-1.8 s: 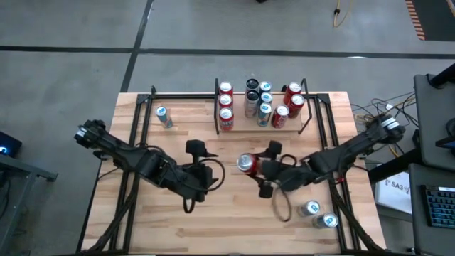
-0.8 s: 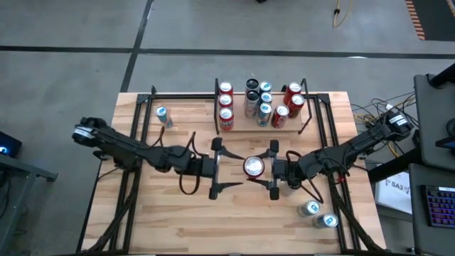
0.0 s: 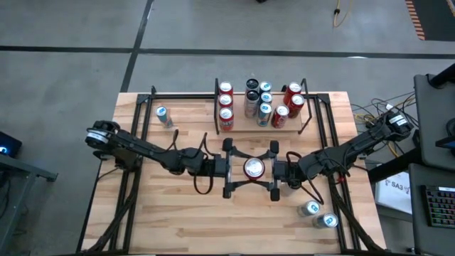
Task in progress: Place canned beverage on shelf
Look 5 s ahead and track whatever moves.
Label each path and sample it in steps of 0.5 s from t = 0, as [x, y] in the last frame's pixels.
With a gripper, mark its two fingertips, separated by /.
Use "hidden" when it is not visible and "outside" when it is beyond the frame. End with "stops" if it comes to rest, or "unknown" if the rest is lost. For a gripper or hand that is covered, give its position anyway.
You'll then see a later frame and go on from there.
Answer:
red soda can: [254, 169] [255, 169] [248, 162] [239, 154] [238, 154] [238, 154] [245, 152] [268, 140] [285, 128] [294, 125] [294, 123]
robot's left gripper: [256, 160]/[255, 182] [256, 161]/[256, 179] [248, 150]/[251, 167] [240, 145]/[244, 161] [240, 145]/[244, 161] [241, 145]/[244, 161] [242, 145]/[245, 166] [228, 137]/[231, 159] [214, 132]/[217, 154] [207, 130]/[211, 152] [204, 127]/[209, 149]
robot's right gripper: [247, 177]/[247, 160] [247, 177]/[248, 159] [249, 168]/[254, 145] [252, 162]/[258, 139] [241, 162]/[248, 140] [237, 162]/[243, 144] [242, 157]/[249, 143] [264, 148]/[268, 134] [279, 136]/[284, 123] [293, 131]/[300, 120] [290, 130]/[297, 120]

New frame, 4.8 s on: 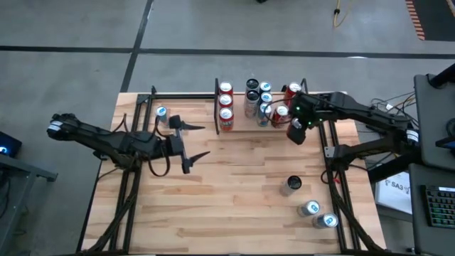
robot's left gripper: [205, 128]/[210, 150] [200, 121]/[207, 143] stops
robot's right gripper: [291, 131]/[298, 121] [291, 129]/[297, 118] [290, 125]/[296, 115] stops

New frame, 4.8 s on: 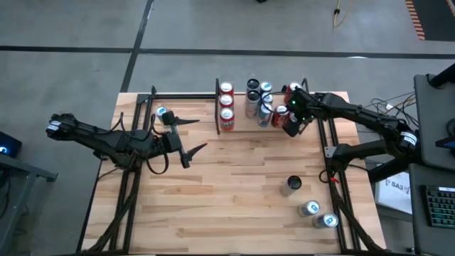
red soda can: [292, 122] [293, 121] [293, 121] [293, 121] [293, 121] [292, 120] [293, 120] [293, 120] [293, 121] [294, 126] [296, 147]

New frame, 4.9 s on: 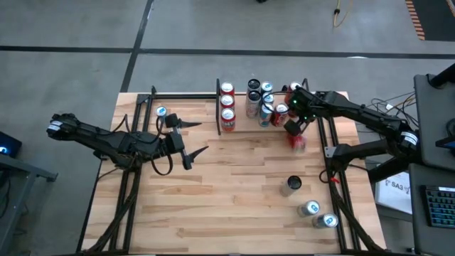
red soda can: [296, 140] [294, 165] [293, 168] [295, 169] [297, 167] [298, 165] [287, 158] [260, 146] [255, 147] [249, 147] [246, 148]
robot's left gripper: [202, 124]/[208, 145] [201, 124]/[208, 145] [201, 126]/[207, 146] [200, 127]/[206, 148] [200, 128]/[205, 148] [200, 128]/[205, 148] [205, 138]/[207, 159] [224, 147]/[225, 168] [237, 152]/[239, 174] [237, 144]/[243, 165] [238, 140]/[245, 159]
robot's right gripper: [289, 125]/[300, 113] [287, 128]/[297, 120] [289, 156]/[302, 149] [287, 165]/[299, 156] [290, 168]/[302, 160] [288, 168]/[298, 160] [283, 156]/[292, 147] [244, 156]/[248, 141] [236, 162]/[239, 147] [235, 162]/[238, 147] [236, 150]/[241, 137]

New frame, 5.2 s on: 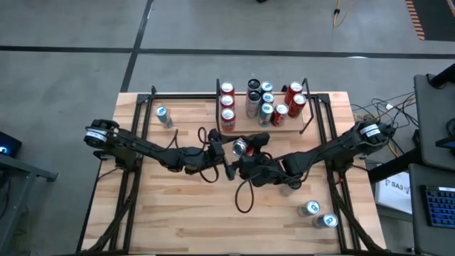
red soda can: [245, 147] [246, 146] [245, 146] [235, 140] [206, 151] [212, 158] [221, 160] [222, 161] [230, 153] [265, 131] [290, 122]
robot's left gripper: [241, 138]/[249, 156] [241, 137]/[249, 155] [241, 139]/[249, 153] [229, 129]/[236, 144] [198, 141]/[193, 160] [203, 145]/[196, 164] [214, 149]/[207, 168] [215, 148]/[209, 167] [219, 146]/[212, 170] [225, 140]/[222, 162] [220, 133]/[219, 156]
robot's right gripper: [236, 148]/[241, 136] [237, 147]/[241, 135] [237, 148]/[241, 135] [242, 145]/[250, 130] [252, 165]/[258, 143] [235, 169]/[240, 146] [229, 176]/[229, 151] [227, 172]/[227, 152] [223, 162]/[225, 143] [260, 135]/[264, 119] [286, 126]/[292, 113]

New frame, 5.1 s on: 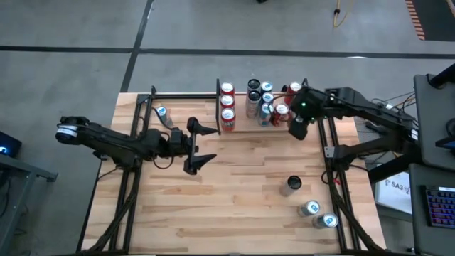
robot's left gripper: [218, 131]/[217, 154] [204, 120]/[207, 144] [194, 111]/[201, 134] [193, 111]/[201, 133] [193, 111]/[201, 133] [191, 108]/[201, 130] [191, 107]/[201, 128] [190, 106]/[201, 127] [186, 102]/[199, 122] stops
robot's right gripper: [290, 124]/[296, 112] [290, 123]/[297, 112] [290, 124]/[296, 113] [288, 121]/[294, 111] [287, 123]/[294, 112] [287, 122]/[295, 110] [288, 120]/[297, 107] [289, 111]/[299, 99] [297, 112]/[298, 110] stops

